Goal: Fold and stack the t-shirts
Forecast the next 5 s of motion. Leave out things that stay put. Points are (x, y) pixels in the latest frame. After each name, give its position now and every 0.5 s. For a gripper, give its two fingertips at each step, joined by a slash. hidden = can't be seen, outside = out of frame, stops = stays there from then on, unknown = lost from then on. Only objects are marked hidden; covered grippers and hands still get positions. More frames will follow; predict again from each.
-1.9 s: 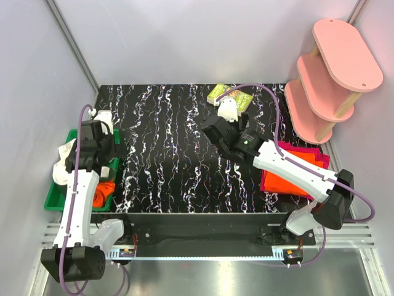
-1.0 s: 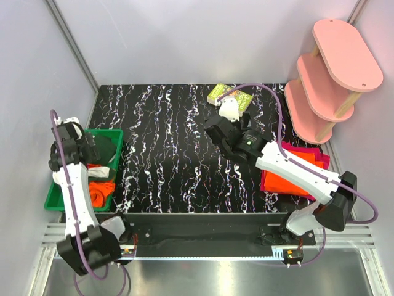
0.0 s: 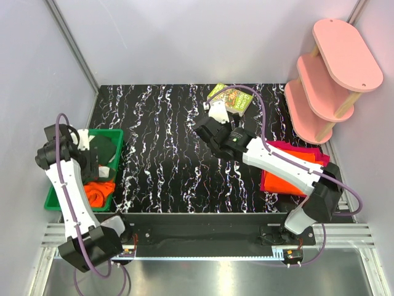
orange t-shirt: (96, 190) (96, 190) (94, 183) (90, 149) (122, 136) (158, 122) (185, 136) (176, 143) (172, 144) (175, 146) (175, 147)
robot's left gripper: (78, 179)/(96, 177) (88, 195)/(104, 194) (95, 194)/(95, 194) (55, 97)/(55, 97) (134, 87)/(134, 87) (175, 62)/(175, 62) (159, 76)/(159, 76) (156, 88)/(156, 88) (157, 90)/(158, 90) (155, 96)/(155, 96) (150, 100)/(150, 100)
robot's right gripper: (214, 137)/(236, 131) (213, 137)/(235, 132) (213, 138)/(235, 133) (215, 138)/(237, 133) (221, 132)/(244, 130) (227, 137)/(251, 135) (226, 139)/(249, 137) (210, 152)/(232, 146) (209, 182)/(226, 175) (199, 189)/(214, 181) (201, 178)/(210, 174)

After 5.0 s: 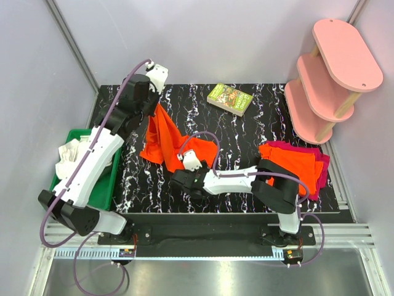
orange t-shirt: (175, 147) (176, 146) (181, 141) (164, 122) (165, 131) (181, 155) (191, 151) stops
robot's left gripper: (150, 100)/(150, 100) (149, 102)/(149, 102) (135, 97)/(135, 97) (97, 72)/(97, 72) (82, 103)/(82, 103) (130, 125)/(130, 125) (143, 121)/(144, 122) (133, 116)/(155, 121) (155, 148)/(170, 153) (158, 157)/(169, 160) (159, 161)/(169, 164)
robot's right gripper: (200, 180)/(210, 175) (208, 174)/(208, 174) (218, 137)/(218, 137) (268, 70)/(268, 70) (246, 100)/(246, 100) (251, 112)/(251, 112) (242, 125)/(242, 125) (233, 117)/(240, 117) (238, 128)/(243, 128) (238, 131)/(243, 130) (236, 133)/(241, 132)

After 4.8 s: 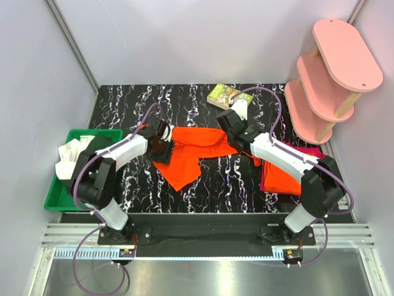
orange t-shirt: (194, 150) (194, 150) (194, 150) (194, 150) (187, 145) (187, 147) (187, 147) (187, 146) (187, 142) (186, 137) (184, 149)
robot's left gripper: (159, 161)/(169, 164) (159, 156)/(168, 158) (156, 153)/(162, 154) (157, 149)/(157, 149) (142, 116)/(142, 116) (143, 122)/(143, 122) (143, 125)/(143, 125) (143, 125)/(143, 125) (135, 122)/(135, 122) (109, 108)/(109, 108) (92, 114)/(92, 114)
robot's right gripper: (236, 132)/(241, 132) (235, 134)/(240, 134) (236, 135)/(239, 135) (235, 137)/(240, 136) (234, 142)/(240, 142) (220, 135)/(226, 134) (216, 135)/(223, 133) (222, 136)/(224, 135) (235, 124)/(235, 124) (261, 103)/(261, 103) (274, 111)/(274, 111)

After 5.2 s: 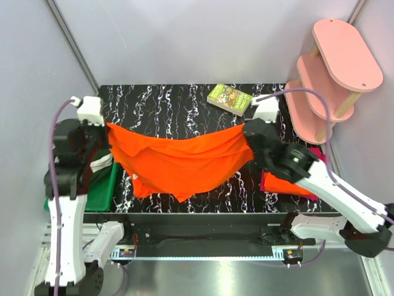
orange t-shirt: (182, 160) (188, 161) (189, 158) (190, 157) (190, 158) (190, 158) (189, 158) (186, 157) (176, 156) (183, 125) (182, 107)
robot's left gripper: (109, 126)/(109, 126) (127, 130)/(127, 130) (128, 130)/(128, 130) (129, 129)/(129, 129) (134, 129)/(134, 129) (133, 131)/(133, 131) (132, 131)/(132, 131) (117, 130)/(117, 130) (82, 130)/(82, 130) (98, 59)/(98, 59) (89, 54)/(89, 54)
robot's right gripper: (257, 124)/(257, 124) (247, 134)/(247, 134) (247, 124)/(247, 124) (242, 126)/(251, 127) (241, 140)/(248, 141) (242, 143)/(246, 144) (248, 144)/(248, 144) (253, 123)/(253, 123) (278, 119)/(278, 119) (280, 81)/(280, 81) (290, 61)/(290, 61)

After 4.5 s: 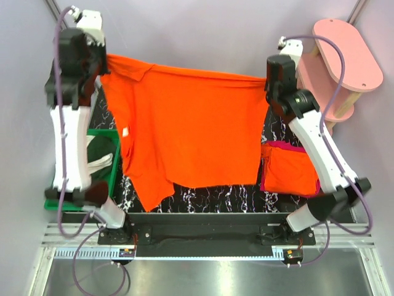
orange t-shirt: (183, 126) (182, 108) (185, 119) (192, 157) (197, 182) (196, 173) (194, 153) (194, 151) (193, 150) (192, 148) (191, 145)
robot's left gripper: (100, 56)/(100, 56) (89, 57)/(89, 57) (73, 108)/(73, 108) (95, 116)/(95, 116) (125, 134)/(125, 134) (133, 118)/(133, 118) (142, 101)/(142, 101) (144, 97)/(144, 97) (141, 106)/(141, 106) (140, 91)/(140, 91) (142, 93)/(142, 93)
robot's right gripper: (279, 79)/(279, 79) (290, 65)/(290, 65) (311, 94)/(311, 94) (295, 99)/(295, 99) (267, 125)/(267, 125) (263, 120)/(263, 120) (264, 109)/(264, 109) (261, 104)/(261, 104) (259, 109)/(259, 109) (258, 95)/(258, 95) (256, 101)/(256, 101)

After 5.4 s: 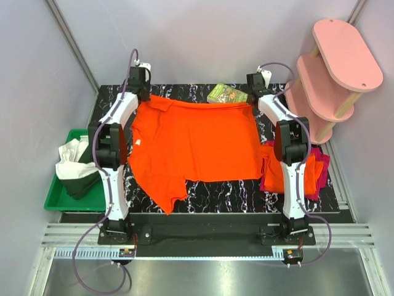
orange t-shirt: (191, 146) (191, 149) (191, 154) stops
robot's left gripper: (142, 97)/(142, 97) (137, 102)/(137, 102) (137, 121)/(137, 121) (140, 128)/(140, 128) (140, 134)/(140, 134) (137, 137)/(145, 138) (133, 126)/(153, 128) (137, 127)/(155, 129) (137, 124)/(146, 124) stops
robot's right gripper: (256, 102)/(256, 102) (256, 111)/(256, 111) (256, 127)/(256, 127) (256, 131)/(256, 131) (256, 134)/(256, 134) (256, 133)/(259, 134) (233, 123)/(248, 126) (222, 123)/(232, 124) (183, 127)/(192, 125) (167, 141)/(175, 139) (159, 141)/(168, 139)

